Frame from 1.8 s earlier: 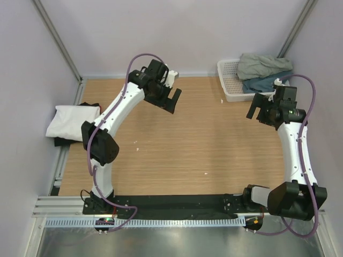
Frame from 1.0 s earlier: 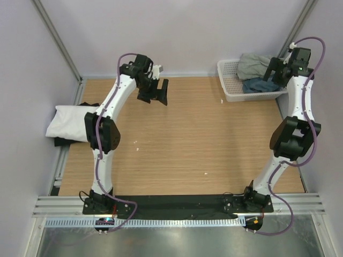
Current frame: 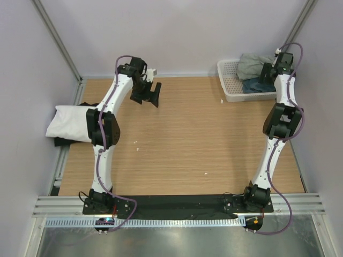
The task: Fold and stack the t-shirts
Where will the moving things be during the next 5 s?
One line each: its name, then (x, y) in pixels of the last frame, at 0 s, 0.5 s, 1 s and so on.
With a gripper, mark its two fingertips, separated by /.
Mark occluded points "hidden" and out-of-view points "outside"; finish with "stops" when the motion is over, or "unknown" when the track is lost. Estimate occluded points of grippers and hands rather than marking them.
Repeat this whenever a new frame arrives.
blue t-shirt: (265, 83) (265, 80) (256, 71) (248, 65) (239, 82) (221, 127) (216, 143) (216, 143) (216, 143) (210, 138) (200, 122)
robot's left gripper: (143, 104)/(158, 106) (143, 106)/(159, 109) (138, 74)/(156, 81) (141, 82)/(158, 93) (137, 84)/(155, 95) (136, 87)/(155, 96) (149, 107)/(165, 114) (144, 117)/(160, 125) (140, 111)/(157, 118) (138, 110)/(155, 115) (135, 102)/(152, 106)
robot's right gripper: (261, 82)/(274, 85) (269, 82)/(270, 82) (281, 35)/(281, 35) (257, 40)/(257, 40) outside (237, 98)/(247, 99) (218, 110)/(228, 104) (204, 119)/(209, 111) (208, 120)/(213, 114) (204, 104)/(204, 104) (198, 62)/(198, 62)

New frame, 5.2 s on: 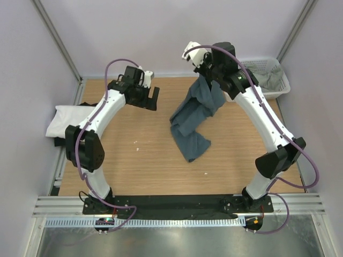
blue t-shirt: (196, 115) (205, 98) (211, 78) (219, 84) (231, 103) (235, 110) (235, 110) (236, 110) (221, 115) (219, 136) (202, 144)
robot's left gripper: (140, 105)/(156, 109) (158, 117)/(171, 120) (164, 117)/(177, 122) (149, 96)/(164, 101) (153, 101)/(167, 106) (174, 117)/(184, 119) (184, 125)/(190, 124) (190, 121)/(190, 121) (162, 102)/(162, 102) (144, 111)/(144, 112) (151, 112)/(158, 118)
robot's right gripper: (204, 66)/(204, 66) (216, 31)/(216, 31) (218, 12)/(218, 12) outside (267, 52)/(267, 52) (259, 72)/(259, 72) (260, 75)/(260, 75) (265, 78)/(265, 78) (270, 71)/(270, 71) (265, 83)/(265, 83) (246, 103)/(246, 103)

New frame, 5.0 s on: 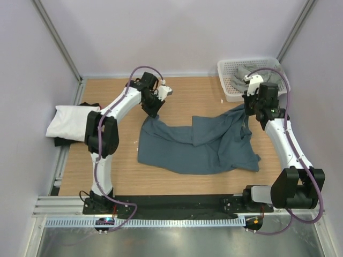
robot's left gripper: (153, 115)/(155, 117) (140, 121)/(149, 126) (146, 128)/(153, 131) (143, 126)/(150, 129) (143, 125)/(149, 128) (139, 122)/(146, 125) (141, 125)/(147, 127) (142, 127)/(147, 129) (142, 127)/(147, 129) (143, 126)/(147, 128) (145, 127)/(145, 128)

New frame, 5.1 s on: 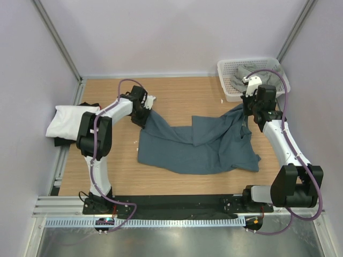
robot's left gripper: (144, 127)/(144, 127) (138, 120)/(142, 121) (141, 125)/(144, 126) (143, 126)/(143, 126) (139, 115)/(139, 115) (138, 116)/(138, 116) (139, 117)/(140, 117) (139, 119)/(139, 119) (139, 121)/(140, 121) (139, 121)/(140, 121) (139, 118)/(139, 118)
robot's right gripper: (245, 105)/(245, 105) (246, 106)/(246, 106) (246, 106)/(246, 106) (247, 107)/(247, 107) (248, 122)/(249, 122) (238, 114)/(245, 111) (203, 105)/(207, 102) (195, 111)/(198, 108) (193, 113)/(196, 111) (193, 112)/(193, 112) (196, 107)/(196, 107)

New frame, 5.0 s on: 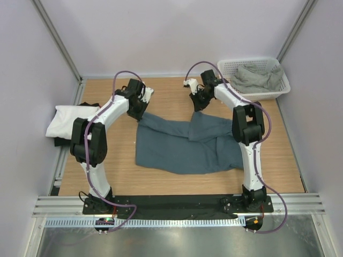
blue t-shirt: (197, 145) (194, 130) (189, 107) (220, 111) (208, 128) (194, 132) (177, 109) (198, 74) (194, 110) (188, 130) (181, 141)
robot's left gripper: (139, 119)/(140, 119) (136, 96)/(136, 96) (121, 69)/(121, 70) (93, 75)/(93, 75) (81, 61)/(81, 61) (124, 101)/(124, 101) (124, 73)/(124, 74) (122, 61)/(122, 61) (64, 57)/(65, 57) (76, 55)/(77, 55) (113, 86)/(113, 86)
robot's right gripper: (195, 110)/(195, 110) (214, 64)/(214, 64) (251, 42)/(251, 42) (309, 47)/(309, 47) outside (236, 38)/(236, 38) (219, 45)/(219, 45) (257, 16)/(257, 16) (336, 30)/(336, 30) (320, 0)/(320, 0) (231, 52)/(231, 52)

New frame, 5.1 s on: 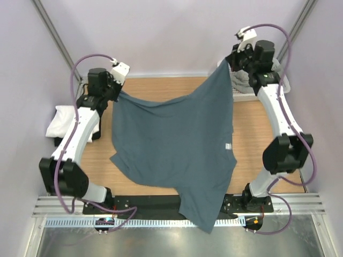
blue t-shirt: (181, 142) (176, 134) (175, 130) (172, 128) (171, 129) (171, 130) (171, 135) (171, 139) stops
robot's left gripper: (117, 89)/(117, 89) (124, 80)/(124, 80) (119, 81)/(119, 81) (115, 83)/(116, 83) (114, 81)/(114, 81) (115, 90)/(115, 90) (112, 96)/(112, 96) (110, 102)/(110, 102) (110, 110)/(110, 110) (111, 119)/(111, 119) (101, 117)/(116, 121)
robot's right gripper: (226, 58)/(226, 58) (209, 59)/(209, 59) (209, 60)/(209, 60) (210, 57)/(210, 57) (209, 61)/(209, 61) (213, 71)/(213, 71) (218, 82)/(218, 82) (220, 97)/(220, 97) (219, 107)/(219, 107) (216, 116)/(216, 116) (214, 117)/(220, 114)

